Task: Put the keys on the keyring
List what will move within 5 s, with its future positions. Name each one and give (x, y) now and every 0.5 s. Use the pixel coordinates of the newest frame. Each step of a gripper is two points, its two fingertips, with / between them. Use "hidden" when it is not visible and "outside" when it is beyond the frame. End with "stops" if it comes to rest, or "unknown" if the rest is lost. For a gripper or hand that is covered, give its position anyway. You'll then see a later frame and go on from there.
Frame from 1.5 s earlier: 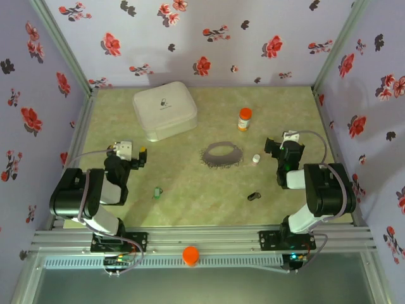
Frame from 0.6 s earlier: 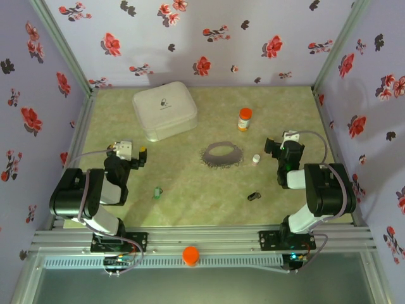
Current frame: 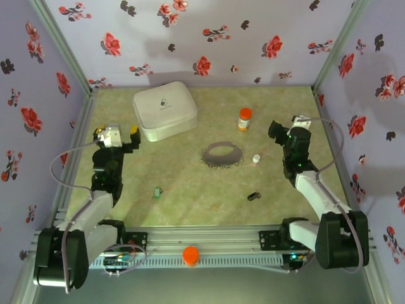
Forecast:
large metal keyring plate with small rings: (221, 155) (221, 155) (221, 155) (221, 155) (216, 156) (212, 156) (212, 156) (212, 156) (212, 156) (209, 153) (213, 151)
robot's left gripper: (108, 126)/(133, 126) (163, 139)/(184, 143) (181, 151)/(200, 152) (183, 154)/(202, 156) (181, 154)/(200, 154) (180, 153)/(198, 152) (180, 153)/(198, 152) (179, 155)/(197, 154) (180, 154)/(197, 153) (177, 149)/(195, 149) (170, 130)/(186, 139)
robot's right gripper: (277, 123)/(297, 129) (235, 147)/(250, 148) (237, 153)/(247, 154) (235, 155)/(246, 156) (225, 160)/(235, 160) (226, 149)/(235, 148) (228, 151)/(234, 151) (229, 153)/(231, 153) (231, 155)/(231, 155) (230, 153)/(231, 153) (217, 133)/(217, 133)

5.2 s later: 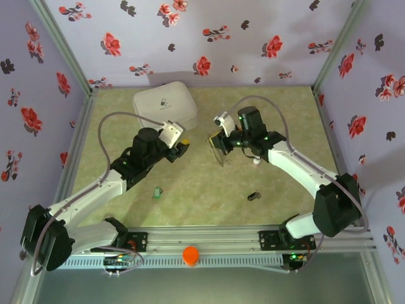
large metal keyring plate with small rings: (216, 150) (207, 166) (207, 172) (207, 177) (201, 183) (200, 181) (202, 181) (202, 181) (202, 181) (204, 179) (205, 179)
robot's left gripper: (177, 131)/(187, 140) (194, 151)/(196, 156) (198, 160)/(199, 165) (199, 167)/(199, 167) (199, 171)/(199, 171) (200, 169)/(200, 169) (198, 167)/(199, 173) (200, 167)/(200, 171) (202, 169)/(202, 169) (204, 167)/(204, 167) (204, 167)/(204, 167)
robot's right gripper: (211, 139)/(211, 139) (205, 153)/(205, 153) (203, 163)/(203, 163) (202, 165)/(202, 165) (207, 170)/(208, 161) (202, 170)/(203, 165) (204, 168)/(204, 168) (202, 169)/(202, 169) (206, 165)/(207, 158) (208, 166)/(209, 161) (205, 165)/(206, 163)

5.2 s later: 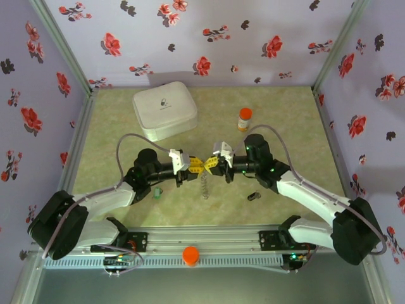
robot's left gripper: (204, 165)/(205, 169) (201, 167)/(202, 172) (201, 170)/(201, 173) (202, 170)/(202, 170) (200, 164)/(200, 164) (200, 165)/(200, 165) (194, 158)/(196, 166) (195, 162)/(197, 168) (199, 167)/(199, 173) (199, 169)/(199, 173) (198, 172)/(198, 172)

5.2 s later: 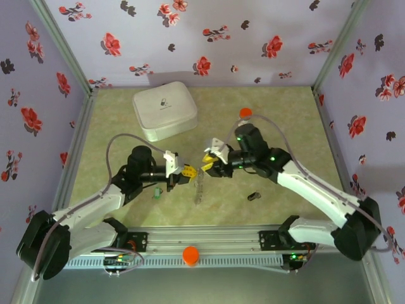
large metal keyring plate with small rings: (199, 184) (199, 178) (200, 180) (201, 180) (202, 179) (202, 183) (199, 182) (196, 182) (196, 181) (195, 180) (197, 170)
robot's left gripper: (197, 174)/(197, 174) (197, 169)/(197, 169) (197, 167)/(197, 167) (195, 166)/(196, 170) (198, 169)/(199, 174) (200, 172)/(200, 172) (200, 172)/(200, 172) (199, 170)/(199, 170) (199, 172)/(199, 172) (196, 167)/(196, 167) (194, 159)/(195, 159)
robot's right gripper: (203, 169)/(204, 162) (203, 169)/(204, 163) (200, 168)/(200, 165) (201, 165)/(201, 165) (204, 171)/(204, 171) (203, 171)/(203, 171) (207, 171)/(208, 164) (201, 168)/(201, 167) (201, 171)/(201, 171) (214, 157)/(219, 151) (246, 181)/(256, 182)

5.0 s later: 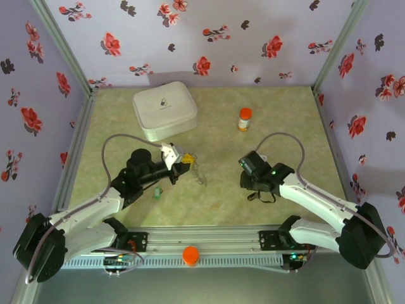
large metal keyring plate with small rings: (197, 170) (206, 174) (205, 175) (203, 175) (205, 175) (207, 176) (208, 177) (208, 177) (208, 177) (211, 177) (214, 177)
key with black tag: (254, 196) (254, 196) hidden hidden (222, 173) (219, 171) (214, 168) (213, 168) (212, 168) (215, 167) (217, 165)
robot's left gripper: (194, 159)/(194, 160) (201, 162)/(201, 162) (203, 161)/(203, 161) (203, 161)/(203, 161) (204, 163)/(204, 163) (210, 169)/(210, 169) stops
robot's right gripper: (246, 180)/(255, 181) (256, 188)/(263, 190) (257, 190)/(260, 191) (258, 192)/(259, 192) (233, 172)/(234, 172) (216, 167)/(216, 167) (216, 165)/(216, 165) (216, 164)/(216, 164) (215, 165)/(215, 165) (218, 163)/(218, 163) (220, 162)/(221, 162)

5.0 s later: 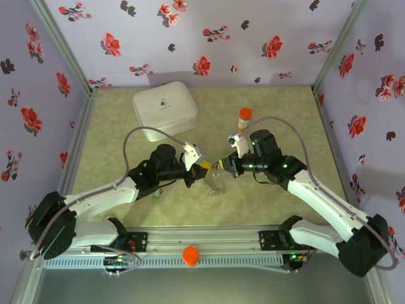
key with black tag: (217, 165) (218, 167) (217, 171) (218, 173) stops
robot's right gripper: (221, 162)/(221, 162) (221, 161)/(222, 161) (218, 168)/(218, 167) stops

